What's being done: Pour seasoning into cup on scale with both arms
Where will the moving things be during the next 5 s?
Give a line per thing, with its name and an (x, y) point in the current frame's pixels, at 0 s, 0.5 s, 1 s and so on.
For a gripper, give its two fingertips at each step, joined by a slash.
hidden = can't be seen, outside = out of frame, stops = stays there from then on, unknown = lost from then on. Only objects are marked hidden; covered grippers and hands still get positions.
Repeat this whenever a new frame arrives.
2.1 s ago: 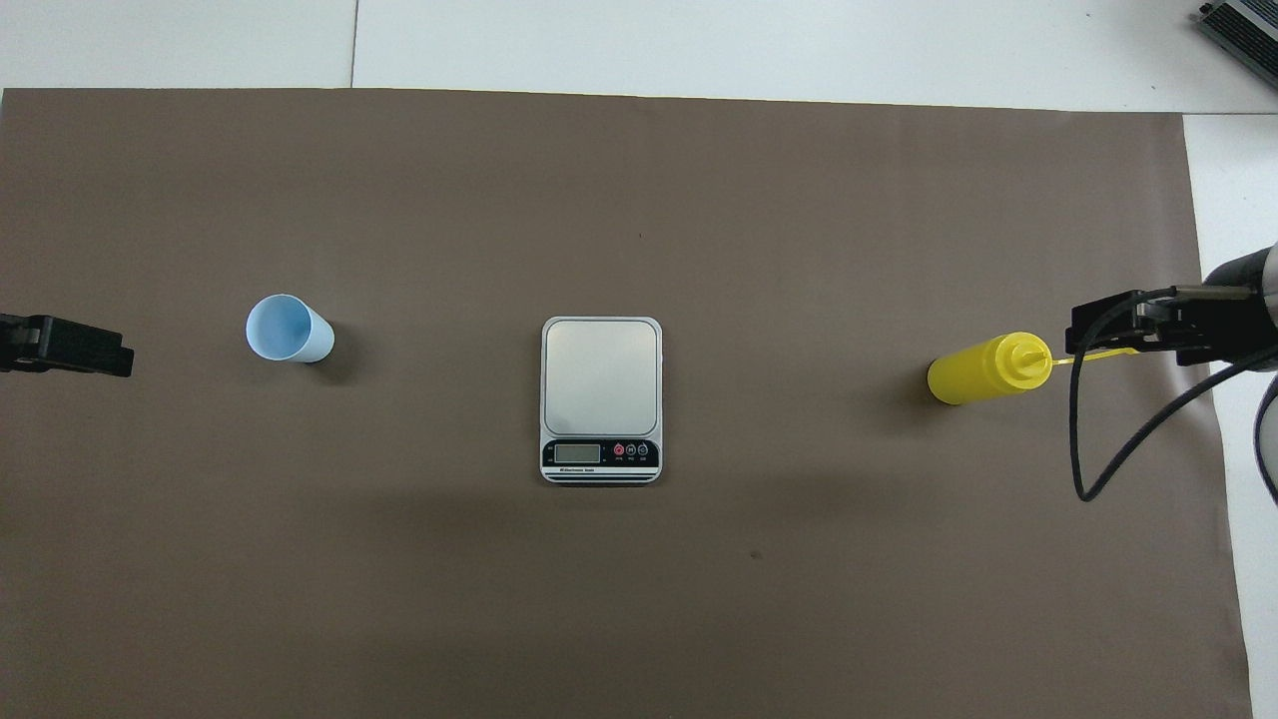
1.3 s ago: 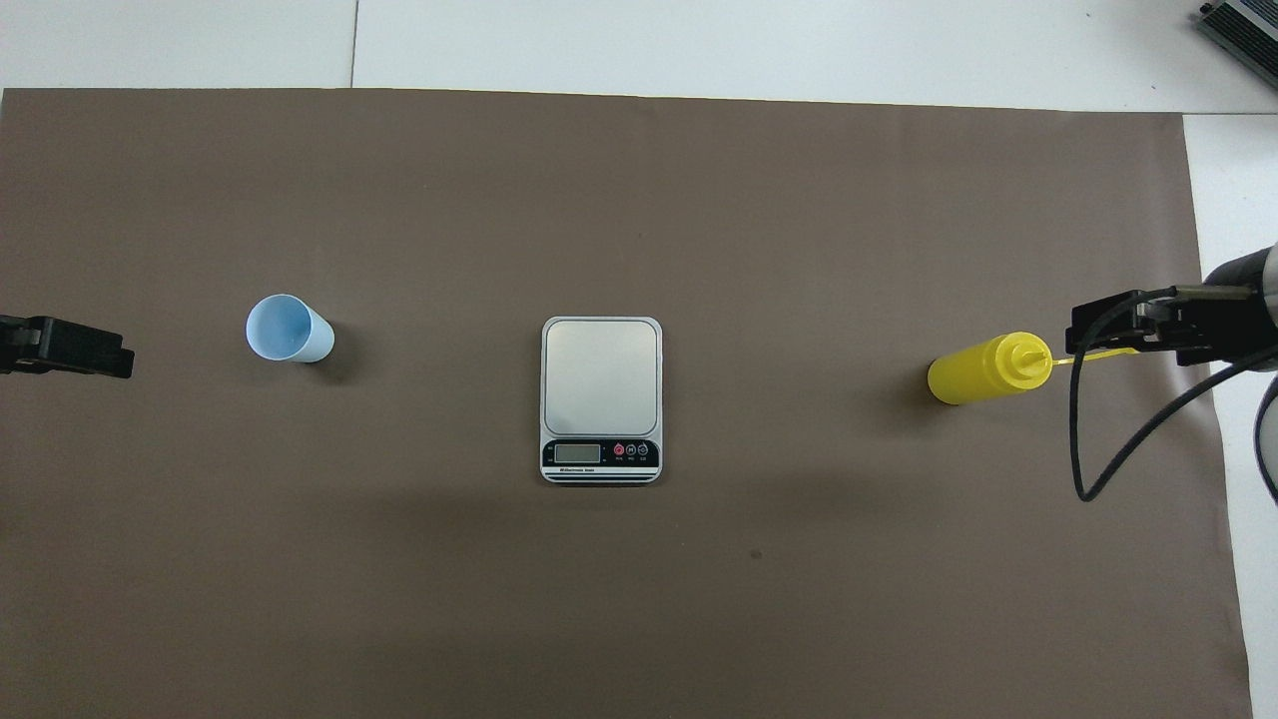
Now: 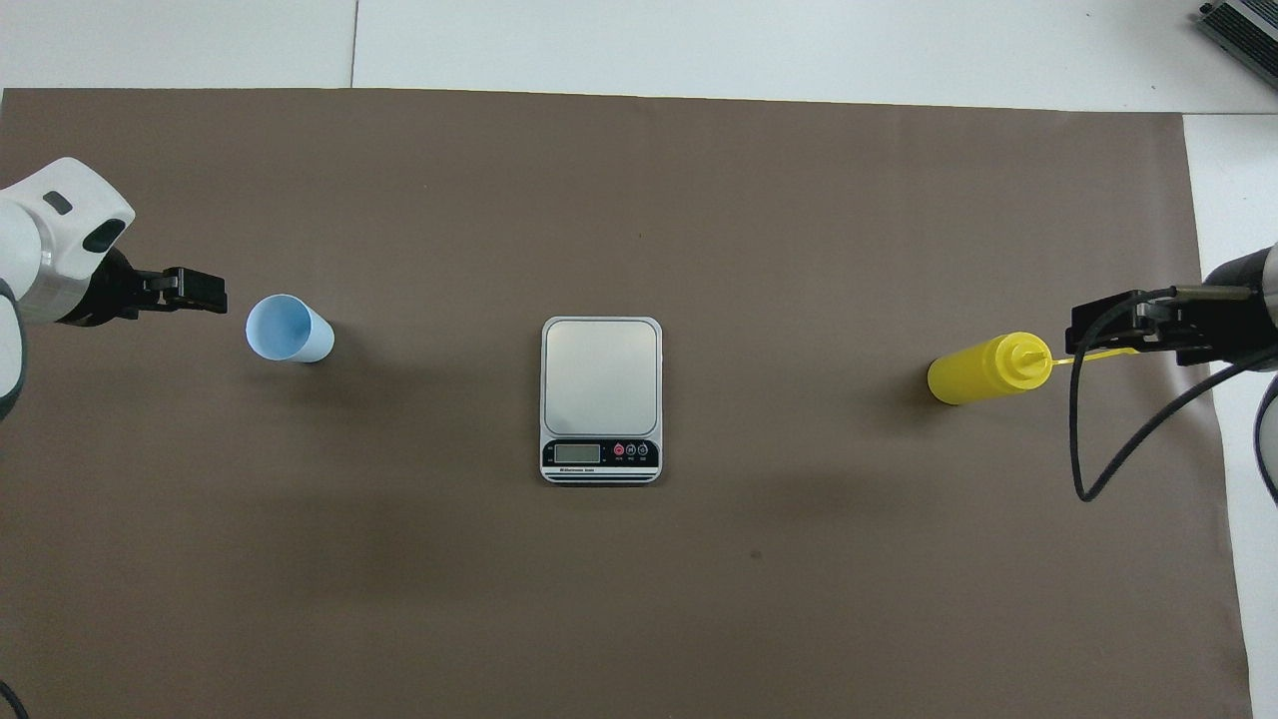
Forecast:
light blue cup: (290, 330) (290, 330) (290, 330) (290, 330) (290, 334) (279, 325) (300, 306) (419, 323) (544, 360) (576, 376) (587, 395)
robot's left gripper: (214, 299)/(128, 306) (243, 319)/(165, 337) (279, 336)/(205, 355) (283, 340)/(210, 359) (281, 342)/(233, 355) (248, 332)/(245, 333) (252, 309)/(249, 310) (406, 331)/(403, 332) (537, 366)/(535, 367) (551, 386)/(548, 387) (563, 402)/(561, 403)

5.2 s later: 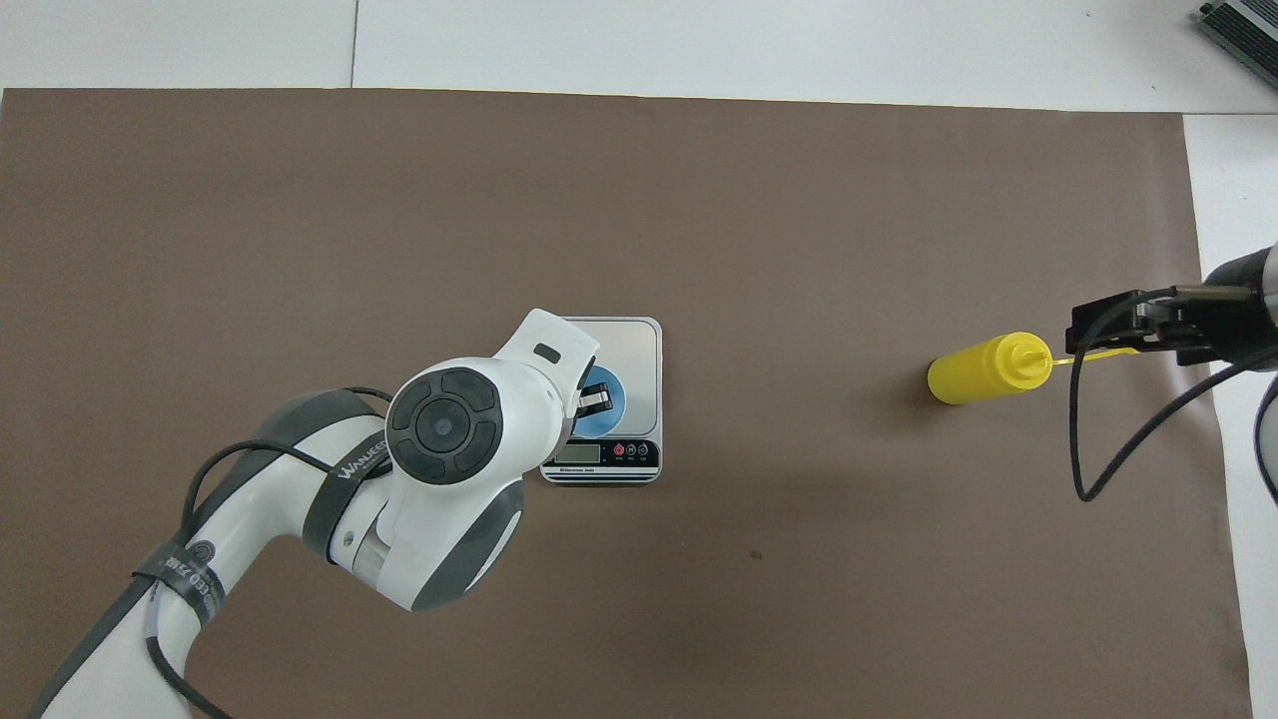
light blue cup: (591, 401) (593, 393) (593, 379) (592, 370) stops
robot's left gripper: (565, 405)/(563, 405) (566, 399)/(564, 400) (568, 381)/(565, 381) (564, 372)/(562, 373) (583, 355)/(537, 368) (531, 319)/(451, 345) (410, 316)/(320, 329) (308, 357)/(210, 354) (213, 375)/(101, 372) (175, 391)/(56, 383) (167, 377)/(49, 375)
robot's right gripper: (1183, 349)/(1078, 339) (1183, 349)/(1078, 339) (1183, 349)/(1078, 339) (1183, 349)/(1078, 339) (1183, 349)/(1078, 339) (1183, 349)/(1078, 339) (1183, 349)/(1078, 339) (1183, 349)/(1078, 339) (1183, 349)/(1078, 339) (1185, 352)/(1080, 341) (1203, 339)/(1110, 359)

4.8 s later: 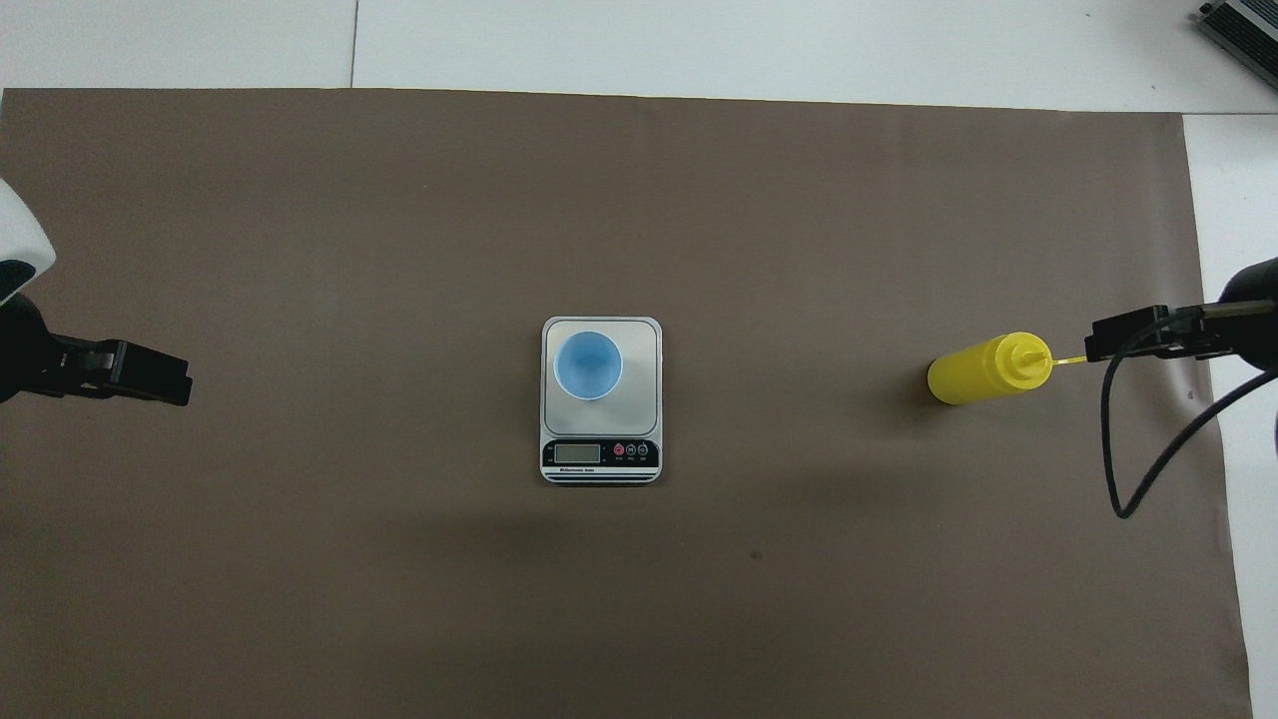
yellow squeeze bottle: (990, 369) (990, 369) (990, 369) (990, 369) (990, 369) (988, 370) (984, 355) (973, 311) (917, 273) (825, 263) (760, 277)
robot's left gripper: (175, 389)/(57, 383) (161, 366)/(43, 367) (158, 366)/(39, 367) (159, 367)/(41, 368) (159, 368)/(41, 369) (158, 368)/(40, 369) (139, 368)/(21, 368) (125, 369)/(8, 370) (125, 372)/(8, 373) (135, 376)/(14, 373) (137, 378)/(18, 375)
robot's right gripper: (1202, 344)/(1099, 347) (1202, 357)/(1130, 398) (1158, 359)/(1111, 414) (1091, 340)/(1054, 398) (1027, 342)/(994, 404) (986, 342)/(956, 401) (978, 338)/(958, 379) (963, 283)/(939, 325) (915, 249)/(888, 295) (832, 247)/(804, 294) (787, 260)/(761, 307)

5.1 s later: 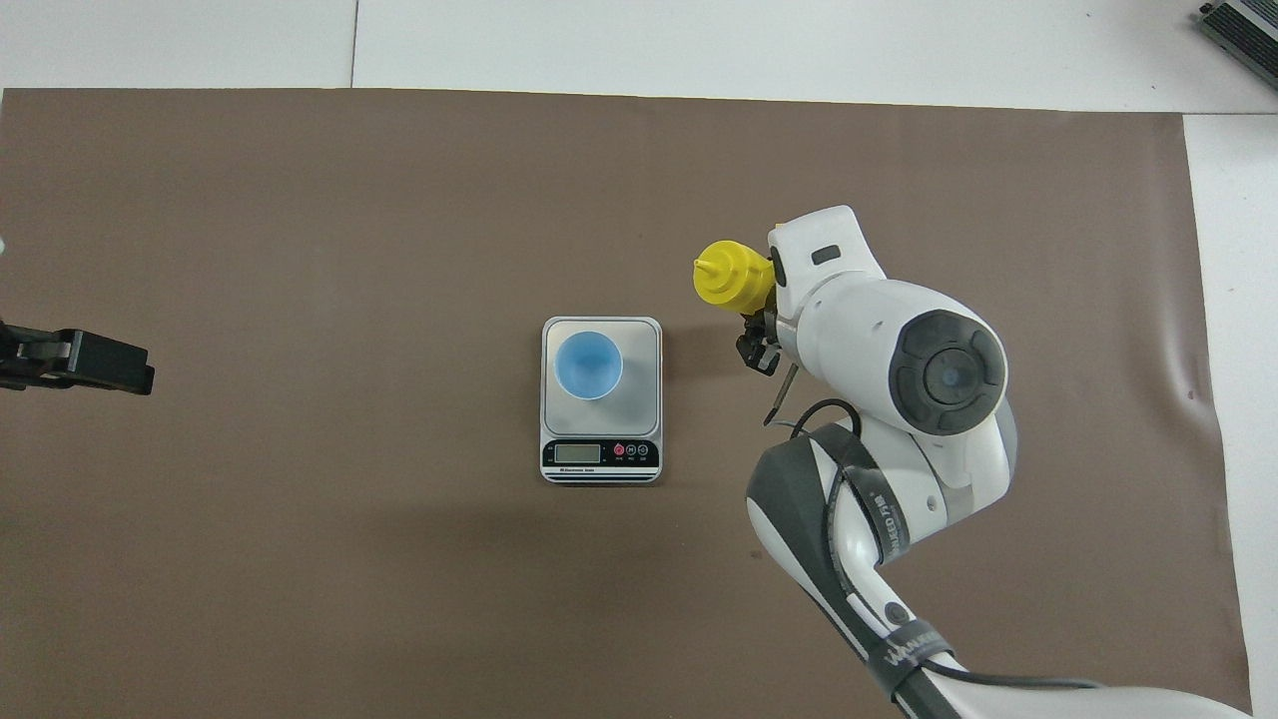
yellow squeeze bottle: (747, 280) (736, 293) (728, 305) (713, 309) (725, 304) (728, 309) (724, 307) (744, 302) (810, 313) (840, 311) (891, 320)
robot's right gripper: (777, 262)/(754, 307) (752, 262)/(742, 309) (731, 276)/(734, 322) (708, 278)/(719, 322) (726, 274)/(740, 318) (723, 283)/(738, 327) (718, 277)/(733, 322) (739, 269)/(749, 316) (810, 287)/(811, 339) (855, 276)/(852, 326) (888, 300)/(882, 348)

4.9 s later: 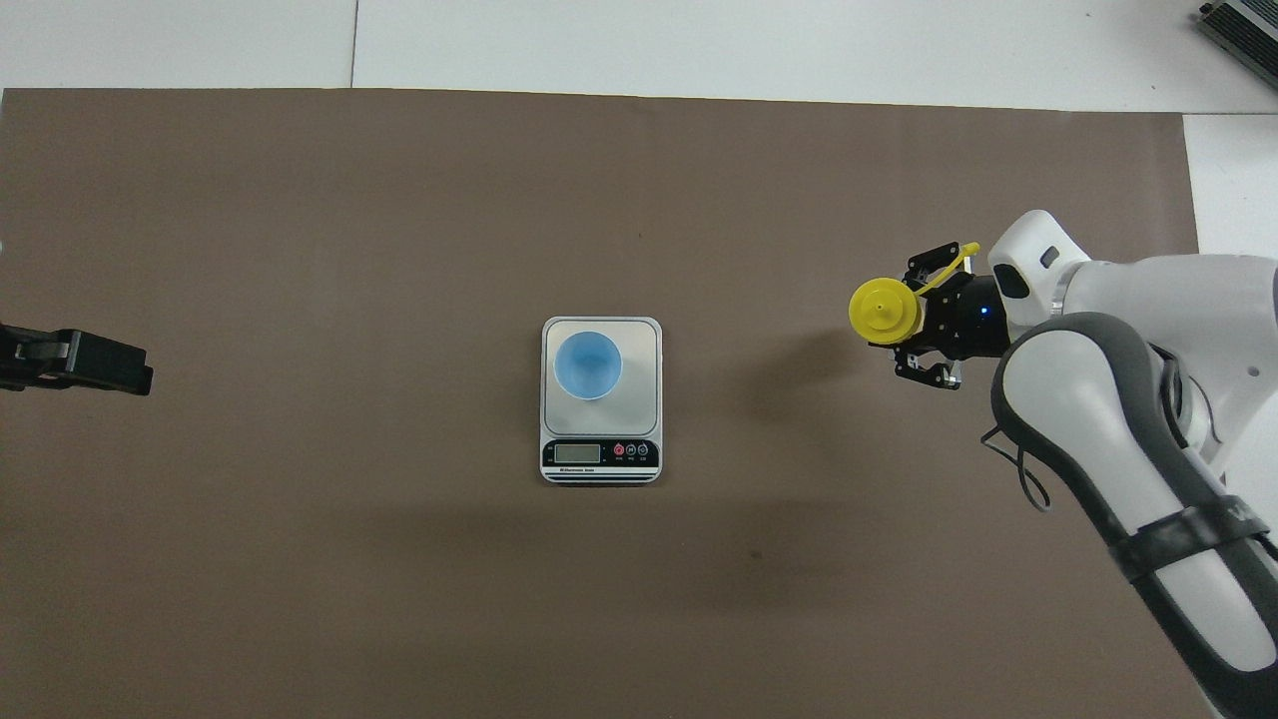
yellow squeeze bottle: (887, 314) (906, 342) (905, 362) stops
robot's right gripper: (883, 290)/(878, 339) (892, 321)/(886, 368) (891, 343)/(884, 387) (899, 331)/(890, 400) (939, 342)/(931, 412) (1017, 347)/(1011, 421) (1088, 325)/(1063, 403) (1109, 331)/(1046, 386) (1112, 327)/(1016, 329) (1128, 310)/(1023, 304) (1139, 324)/(1038, 309)

